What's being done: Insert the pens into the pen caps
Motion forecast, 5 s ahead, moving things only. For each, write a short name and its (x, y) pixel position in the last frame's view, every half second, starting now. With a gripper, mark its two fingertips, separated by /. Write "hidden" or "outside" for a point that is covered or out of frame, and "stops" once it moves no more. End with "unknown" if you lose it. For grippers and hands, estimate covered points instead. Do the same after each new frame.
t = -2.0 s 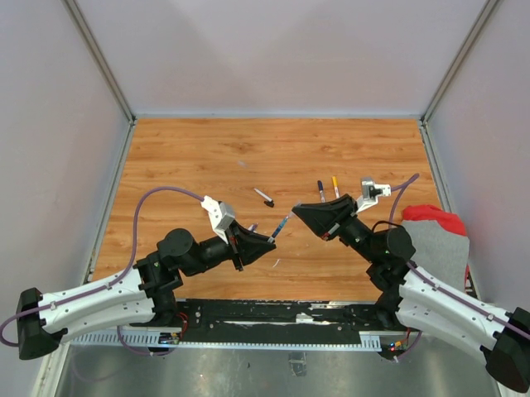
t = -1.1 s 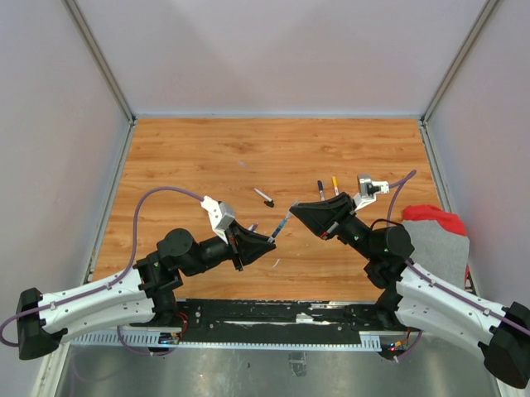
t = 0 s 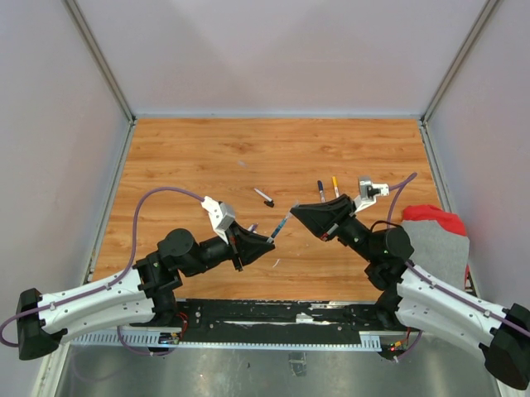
blue pen: (278, 229) (279, 229) (275, 229) (268, 227) (259, 222) (237, 209) (231, 209) (229, 209) (227, 209) (230, 210) (235, 211)
clear pen cap: (294, 207) (296, 206) (300, 207) (301, 215) (289, 231) hidden hidden hidden hidden hidden hidden
robot's left gripper: (274, 243)/(274, 244) (274, 243)/(275, 244) (272, 242)/(273, 243) (265, 239)/(266, 240) (261, 237)/(262, 238) (236, 221)/(237, 222) (232, 223)/(233, 224) (230, 223)/(231, 223) (229, 222)/(230, 223) (229, 223)/(230, 223) (235, 224)/(237, 225)
robot's right gripper: (293, 207)/(293, 205) (295, 206)/(296, 205) (297, 201)/(298, 198) (300, 218)/(301, 214) (283, 232)/(283, 228) (288, 260)/(287, 257) (290, 267)/(288, 264) (289, 272)/(284, 265) (289, 275)/(281, 260) (286, 273)/(282, 251) (278, 262)/(294, 243)

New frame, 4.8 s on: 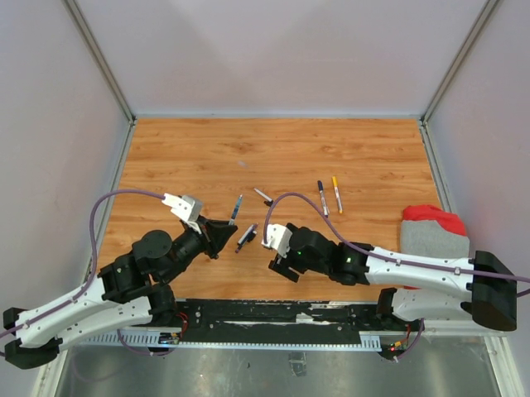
blue pen: (235, 211) (235, 211) (234, 211) (234, 211) (234, 211) (236, 211) (239, 212) (242, 214) (250, 215) (257, 215) (261, 217)
clear pen cap: hidden hidden (291, 267) (291, 267) (291, 267) (291, 267) hidden hidden hidden (295, 197) (284, 184)
robot's left gripper: (235, 224)/(236, 225) (235, 224)/(236, 224) (235, 224)/(236, 224) (235, 224)/(236, 224) (235, 224)/(236, 225) (235, 225)/(236, 225) (232, 225)/(233, 225) (236, 225)/(237, 226) (251, 230)/(252, 230) (258, 226)/(259, 227) (262, 229)/(263, 230)
robot's right gripper: (279, 266)/(288, 242) (283, 257)/(305, 249) (284, 253)/(313, 258) (279, 255)/(306, 267) (287, 261)/(305, 273) (286, 265)/(296, 272) (289, 268)/(290, 269) (298, 258)/(300, 258) (295, 237)/(297, 236) (296, 193)/(298, 192) (279, 185)/(280, 184)

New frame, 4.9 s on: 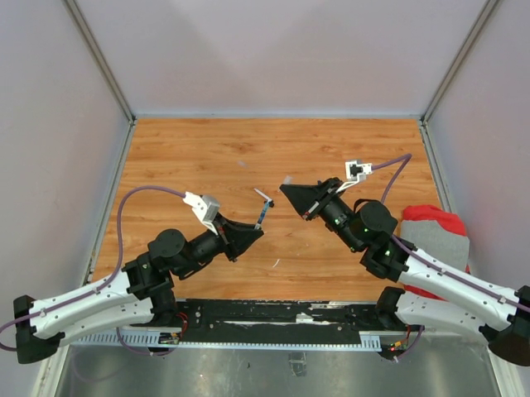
clear pen cap: (286, 183) (278, 187) (272, 189) (272, 189) (272, 187) (270, 190) (268, 196) (267, 198) (266, 197) (267, 193) (269, 192)
robot's right gripper: (283, 185)/(285, 184) (270, 190)/(271, 190) (269, 193)/(270, 192) (269, 192)/(270, 191) (268, 190)/(269, 189) (267, 193)/(268, 193) (264, 201)/(265, 200) (261, 203)/(262, 203) (260, 206)/(261, 206) (261, 209)/(267, 205) (278, 196)/(291, 190)

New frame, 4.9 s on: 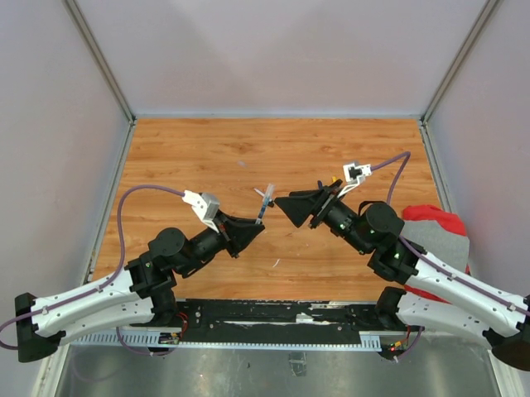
blue pen: (263, 210) (265, 211) (267, 213) (269, 212) (270, 217) (271, 222) (269, 223) (265, 214) (260, 212) stops
robot's left gripper: (263, 223)/(263, 224) (265, 226)/(266, 227) (266, 226)/(267, 227) (268, 225)/(269, 226) (267, 230)/(268, 231) (267, 234)/(268, 235) (266, 238)/(266, 239) (263, 230)/(263, 231) stops
robot's right gripper: (276, 198)/(289, 193) (269, 181)/(284, 175) (265, 189)/(271, 187) (267, 190)/(269, 189) (267, 198)/(269, 197) (268, 205)/(270, 204) (266, 207)/(268, 207) (278, 215)/(288, 210) (267, 224)/(274, 218) (255, 224)/(260, 220) (252, 220)/(256, 218)

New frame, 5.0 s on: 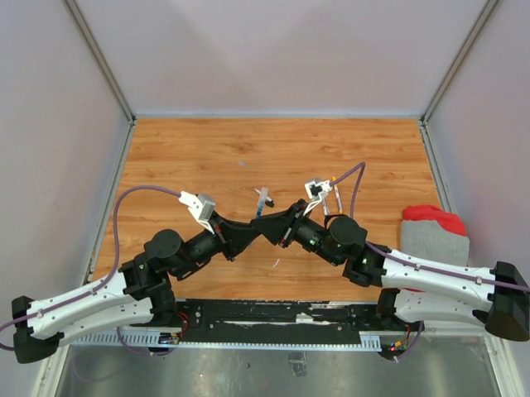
blue pen: (259, 212) (271, 211) (291, 206) (314, 202) stops
clear pen cap: (263, 194) (274, 189) (294, 183) (315, 180) hidden hidden hidden hidden (311, 189) stops
robot's left gripper: (260, 228)/(261, 229) (262, 228)/(266, 232) (255, 211)/(266, 216) (220, 195)/(237, 198) (197, 198)/(216, 202) (197, 203)/(216, 207) (197, 203)/(216, 207) (198, 203)/(217, 206) (205, 205)/(224, 209) (228, 225)/(240, 227) (231, 243)/(239, 244)
robot's right gripper: (252, 220)/(255, 218) (257, 218)/(258, 217) (294, 202)/(295, 201) (312, 200)/(314, 200) (309, 202)/(311, 202) (308, 204)/(310, 204) (310, 204)/(315, 204) (308, 202)/(318, 201) (312, 200)/(324, 200) (314, 214)/(326, 213) (314, 221)/(326, 220)

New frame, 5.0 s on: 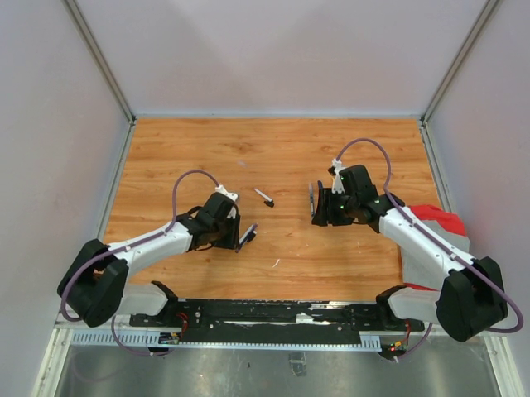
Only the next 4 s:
white marker: (245, 234) (245, 234) hidden hidden hidden hidden (188, 213) (184, 210) (180, 207)
robot's left gripper: (231, 243)/(239, 244) (238, 245)/(245, 246) (239, 246)/(246, 248) (241, 249)/(243, 249) (245, 243)/(247, 244) (243, 242)/(244, 242) (223, 218)/(236, 219) (178, 193)/(194, 187) (178, 199)/(196, 193)
robot's right gripper: (313, 221)/(326, 221) (313, 222)/(325, 222) (312, 223)/(325, 222) (312, 223)/(325, 222) (313, 224)/(326, 223) (314, 224)/(328, 223) (314, 226)/(327, 225) (310, 230)/(324, 229) (309, 232)/(323, 231)

